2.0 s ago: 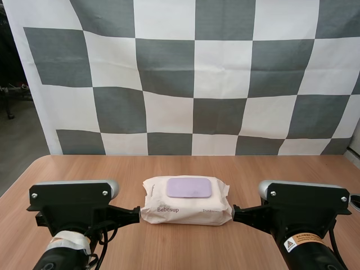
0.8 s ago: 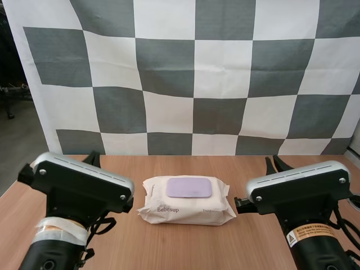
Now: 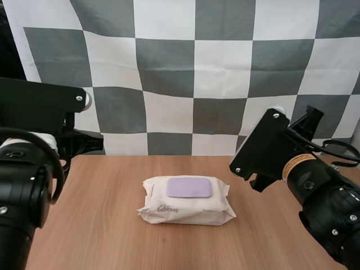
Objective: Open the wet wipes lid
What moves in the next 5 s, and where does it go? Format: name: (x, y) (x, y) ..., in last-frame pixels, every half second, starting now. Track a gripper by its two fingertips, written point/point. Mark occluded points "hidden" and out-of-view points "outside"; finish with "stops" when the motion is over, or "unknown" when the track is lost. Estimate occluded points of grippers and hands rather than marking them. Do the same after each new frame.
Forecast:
robot's left gripper: (51, 127)/(51, 127) (82, 180)/(82, 180) (114, 197)/(115, 197) (130, 203)/(144, 207) (140, 207)/(152, 214) (149, 212)/(159, 219) (155, 206)/(165, 213) (159, 209)/(164, 212) stops
robot's right gripper: (267, 132)/(267, 131) (230, 152)/(230, 152) (212, 173)/(214, 168) (194, 199)/(198, 182) (188, 198)/(192, 181) (188, 201)/(192, 184) (189, 201)/(193, 184) (189, 200)/(192, 185) (190, 192)/(190, 192) (186, 197)/(188, 184) (189, 191)/(189, 187)

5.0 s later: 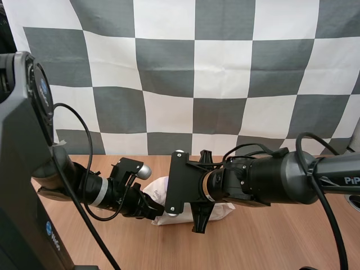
purple flip lid: hidden hidden (182, 177) (179, 168) (184, 169) stops
robot's left gripper: (161, 212)/(161, 212) (160, 212)/(161, 213) (160, 213)/(161, 213) (161, 213)/(161, 213) (159, 210)/(160, 211) (138, 150)/(143, 153) (114, 106)/(114, 106) (108, 131)/(113, 133) (107, 176)/(113, 177) (95, 190)/(101, 190) (107, 192)/(113, 192)
robot's right gripper: (189, 191)/(189, 187) (188, 187)/(188, 186) (186, 168)/(186, 167) (178, 157)/(178, 156) (183, 162)/(183, 162) (203, 129)/(203, 129) (247, 111)/(247, 111) (251, 95)/(251, 95) (269, 151)/(269, 151) (258, 184)/(258, 184) (256, 192)/(256, 192)

